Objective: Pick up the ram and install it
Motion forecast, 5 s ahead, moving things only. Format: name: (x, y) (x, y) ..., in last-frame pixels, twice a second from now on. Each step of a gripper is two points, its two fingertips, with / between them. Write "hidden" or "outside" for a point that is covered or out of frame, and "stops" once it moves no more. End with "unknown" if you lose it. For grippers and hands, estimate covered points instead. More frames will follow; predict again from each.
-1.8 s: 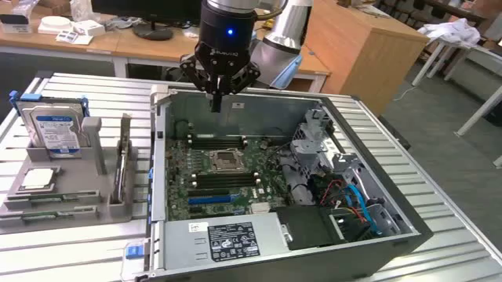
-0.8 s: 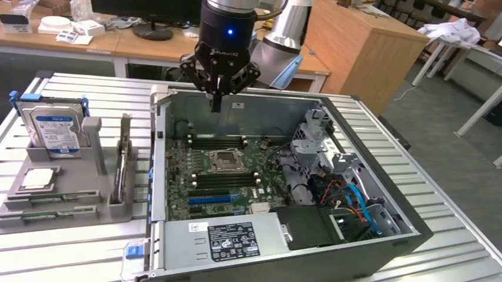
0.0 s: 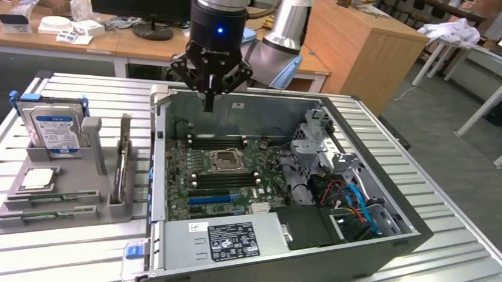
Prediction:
black two-finger gripper: (206, 111)/(210, 111) (199, 111)/(203, 111) (192, 111)/(196, 111) (185, 111)/(189, 111) (178, 110)/(182, 110) (172, 110)/(176, 110) (166, 110)/(170, 110) (160, 110)/(164, 110) (155, 110)/(159, 110) (150, 110)/(154, 110) (145, 110)/(149, 110)

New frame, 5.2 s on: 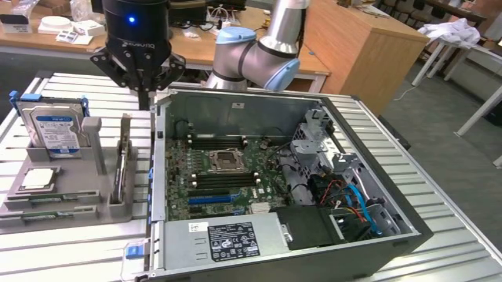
black two-finger gripper: (143, 110)/(147, 110) (136, 110)/(140, 110) (128, 110)/(132, 110) (120, 110)/(124, 110) (112, 110)/(116, 110) (104, 110)/(108, 110) (98, 110)/(102, 110) (91, 110)/(95, 110) (81, 110)/(85, 110) (72, 110)/(76, 110) (62, 110)/(66, 110)

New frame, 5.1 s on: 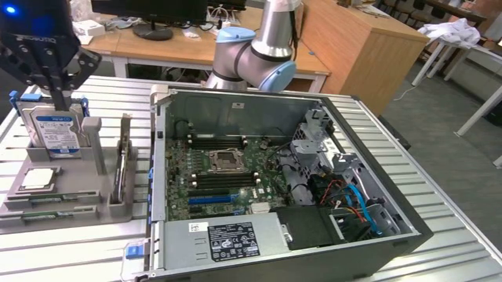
black two-finger gripper: (60, 110)/(64, 110) (52, 110)/(56, 110) (44, 110)/(48, 110) (37, 110)/(41, 110) (36, 110)/(40, 110) (36, 110)/(39, 110) (34, 112)/(38, 112) (32, 115)/(36, 115) (31, 118)/(35, 118) (30, 120)/(33, 120) (28, 122)/(32, 122)

